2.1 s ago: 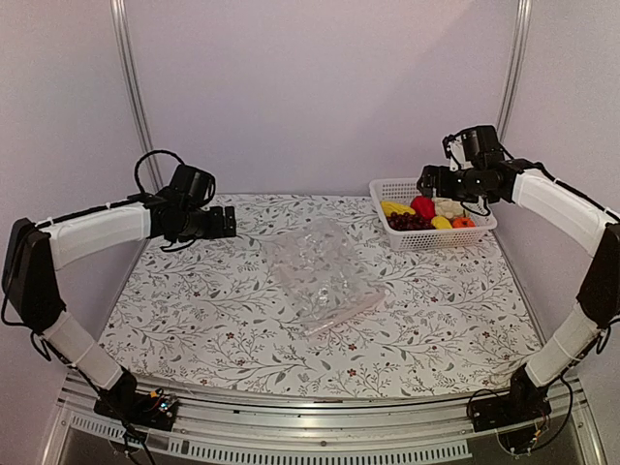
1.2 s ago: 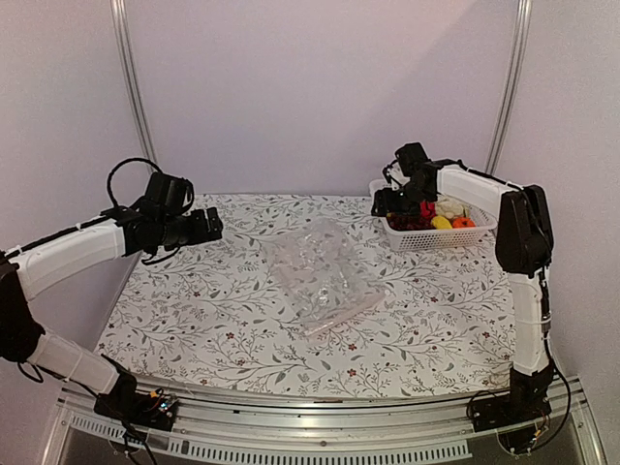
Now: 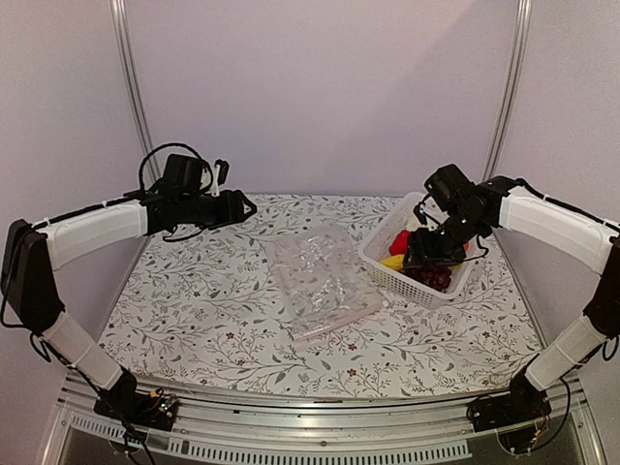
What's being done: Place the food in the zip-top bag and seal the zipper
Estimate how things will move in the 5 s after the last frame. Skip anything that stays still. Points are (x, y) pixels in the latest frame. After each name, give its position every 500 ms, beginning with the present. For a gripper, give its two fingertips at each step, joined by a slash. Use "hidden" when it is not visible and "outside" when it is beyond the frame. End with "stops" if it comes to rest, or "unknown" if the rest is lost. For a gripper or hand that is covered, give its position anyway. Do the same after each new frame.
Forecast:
clear zip-top bag: (322, 280) (322, 280) (322, 280) (322, 280) (320, 282) (316, 288) (315, 288) (314, 287) (308, 281) (293, 258) (281, 227)
white plastic basket: (423, 251) (423, 251) (423, 250) (421, 248) (419, 251) (416, 263) stops
white cauliflower: (426, 232) (426, 232) (426, 231) (423, 229) (418, 231) (406, 239) stops
red bell pepper: (407, 246) (407, 246) (407, 246) (405, 245) (401, 248) (394, 262) stops
wrinkled yellow squash: (394, 263) (394, 263) (394, 262) (394, 261) (391, 266) (387, 284) stops
plump yellow squash: (444, 255) (444, 255) (443, 254) (442, 250) (440, 254) (434, 264) stops
small orange pumpkin: (455, 242) (455, 242) (454, 241) (451, 238) (449, 240) (441, 247) stops
dark red grapes: (427, 273) (427, 273) (427, 272) (427, 270) (426, 273) (423, 286) stops
robot's left gripper: (238, 215)/(256, 210) (238, 215)/(257, 209) (240, 222)/(260, 216) (275, 239)/(290, 243) (324, 272)/(338, 284) (340, 304)/(351, 326) (323, 320)/(328, 346) (321, 321)/(326, 344) (323, 319)/(325, 324) (294, 266)/(294, 266) (277, 214)/(277, 214)
robot's right gripper: (405, 264)/(430, 264) (368, 221)/(392, 230) (376, 228)/(384, 233) (388, 265)/(390, 266) (404, 285)/(412, 287) (418, 277)/(429, 280) (409, 257)/(426, 260) (405, 258)/(423, 261) (409, 257)/(427, 260) (407, 217)/(426, 222) (337, 178)/(356, 186)

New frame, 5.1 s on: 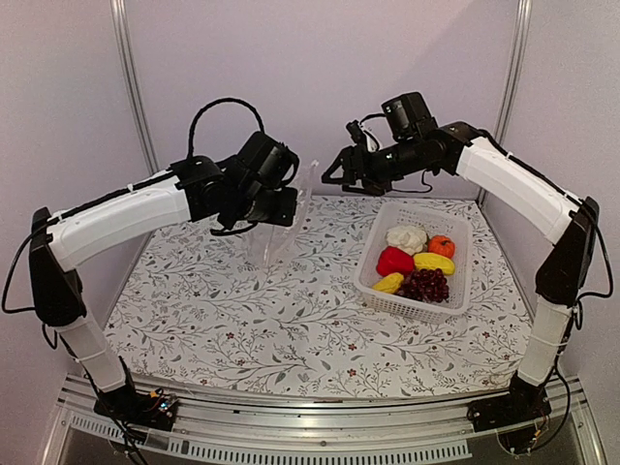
clear zip-top bag: (279, 221) (301, 213) (296, 214) (291, 214) (290, 211) (293, 212) (294, 213) (294, 214) (294, 215) (296, 213) (303, 214)
white cauliflower: (406, 239) (406, 239) (406, 239) (406, 239) (406, 239) (406, 239) (405, 239) (404, 238) (403, 236) (403, 203) (376, 177)
robot's left gripper: (282, 206)/(282, 206) (298, 198)/(298, 198) (284, 194)/(284, 194) (281, 193)/(281, 193) (278, 191)/(278, 191) (286, 195)/(286, 195) (291, 195)/(291, 195) (289, 198)/(289, 198) (287, 200)/(287, 200) (295, 193)/(295, 193) (308, 195)/(308, 195)
robot's right gripper: (324, 181)/(343, 189) (314, 199)/(321, 202) (346, 220)/(350, 221) (330, 194)/(347, 201) (370, 191)/(385, 198) (396, 231)/(415, 235) (421, 227)/(438, 238) (409, 234)/(425, 248) (411, 235)/(414, 239) (416, 201)/(420, 204) (389, 178)/(391, 181)

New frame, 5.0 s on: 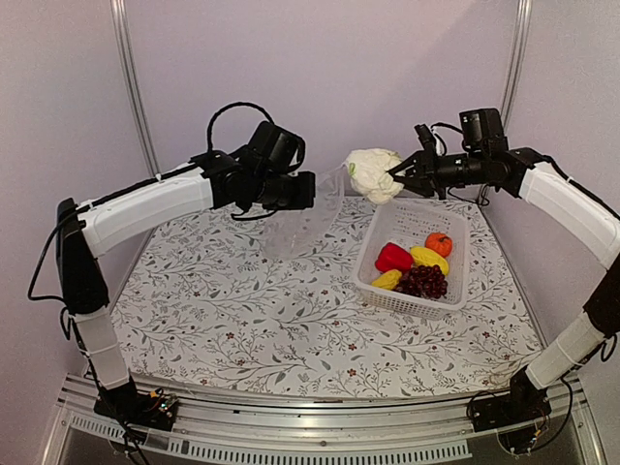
clear zip-top bag: (303, 214) (304, 215) (298, 216) (283, 219) (275, 221) (278, 227) (282, 232) (278, 232) (294, 232) (307, 236) (310, 235)
white cauliflower: (374, 175) (349, 190) (352, 214) (333, 208) (325, 215) (325, 216) (324, 219) (317, 230) (317, 221) (304, 250) (300, 255)
robot's left gripper: (309, 196)/(309, 196) (318, 192)/(318, 192) (323, 187)/(323, 187) (330, 190)/(330, 190) (330, 190)/(330, 190) (317, 192)/(317, 192) (328, 198)/(328, 198) (332, 201)/(332, 201) (323, 192)/(323, 192) (321, 194)/(321, 194) (320, 188)/(320, 188)
robot's right gripper: (387, 177)/(390, 180) (361, 192)/(364, 195) (365, 214)/(369, 216) (342, 207)/(347, 209) (330, 206)/(340, 213) (333, 209)/(339, 214) (333, 221)/(339, 224) (333, 230)/(338, 233) (329, 196)/(343, 212) (347, 206)/(365, 217) (350, 224)/(350, 224)

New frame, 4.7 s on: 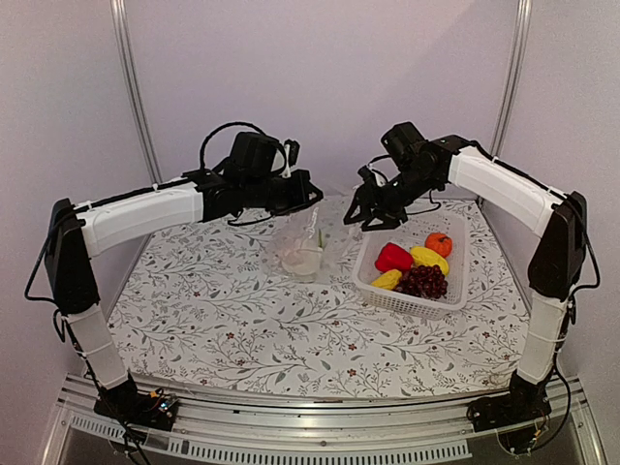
clear zip-top bag: (310, 237) (310, 233) (311, 229) (308, 223) (310, 225) (310, 227) stops
robot's left gripper: (321, 195)/(321, 195) (307, 190)/(307, 190) (288, 196)/(288, 196) (292, 181)/(292, 181) (293, 186)/(293, 186) (291, 190)/(291, 190) (290, 193)/(290, 193) stops
robot's right gripper: (346, 222)/(362, 229) (355, 223)/(355, 223) (348, 201)/(353, 203) (358, 188)/(373, 196) (393, 229)/(415, 231) (390, 242)/(416, 240) (381, 265)/(406, 258) (379, 261)/(402, 254) (375, 253)/(400, 247) (375, 248)/(399, 243) (382, 250)/(400, 247)

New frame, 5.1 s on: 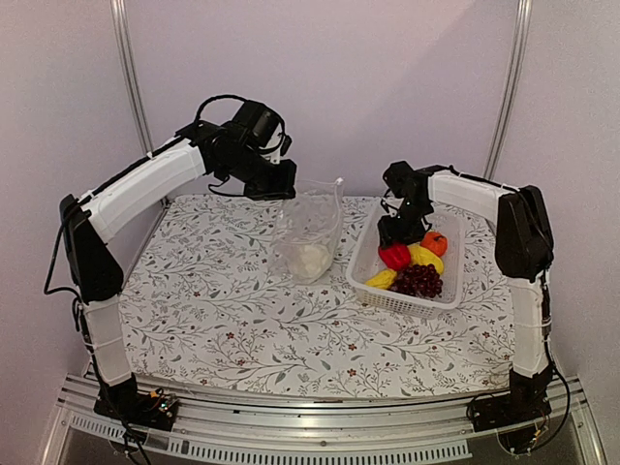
white cauliflower: (308, 260) (309, 260) (309, 260) (309, 258) (308, 257) (307, 255) (309, 255) (315, 253) (320, 255) (322, 261) (323, 264)
red bell pepper: (393, 254) (371, 193) (325, 175) (318, 182) (316, 231) (316, 257) (318, 257) (315, 257) (307, 261) (308, 266) (309, 269)
robot's left gripper: (293, 195)/(293, 195) (297, 194)/(297, 194) (302, 192)/(302, 192) (296, 191)/(296, 191) (297, 191)/(297, 191) (301, 188)/(301, 188) (298, 200)/(307, 197) (287, 181)/(287, 181) (294, 189)/(294, 189) (299, 195)/(299, 195) (298, 198)/(298, 198)
robot's right gripper: (383, 247)/(403, 244) (362, 173)/(380, 177) (322, 161)/(335, 163) (315, 172)/(328, 172) (310, 184)/(333, 183) (329, 194)/(352, 195) (338, 209)/(338, 209) (339, 194)/(343, 196) (344, 179)/(362, 187) (377, 231)/(396, 236) (383, 264)/(401, 269)

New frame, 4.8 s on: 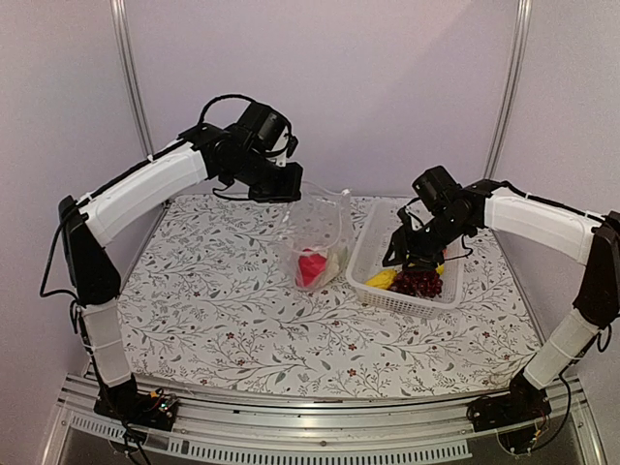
wrinkled yellow squash: (381, 280) (381, 280) (381, 280) (381, 280) (376, 277) (377, 276) (378, 270) (381, 239) (379, 187) (353, 170) (334, 168)
robot's left gripper: (298, 197)/(298, 197) (294, 198)/(294, 198) (290, 200)/(290, 200) (289, 200)/(289, 200) (287, 198)/(287, 198) (287, 197)/(287, 197) (293, 194)/(293, 194) (297, 194)/(297, 194) (306, 197)/(306, 197) (312, 194)/(312, 194) (311, 191)/(311, 191)
robot's right gripper: (385, 263)/(403, 268) (380, 268)/(397, 275) (372, 269)/(390, 277) (372, 272)/(390, 281) (365, 275)/(385, 284) (371, 273)/(386, 280) (373, 263)/(388, 269) (378, 233)/(392, 239) (384, 175)/(395, 181) (351, 165)/(360, 168) (332, 166)/(341, 163)

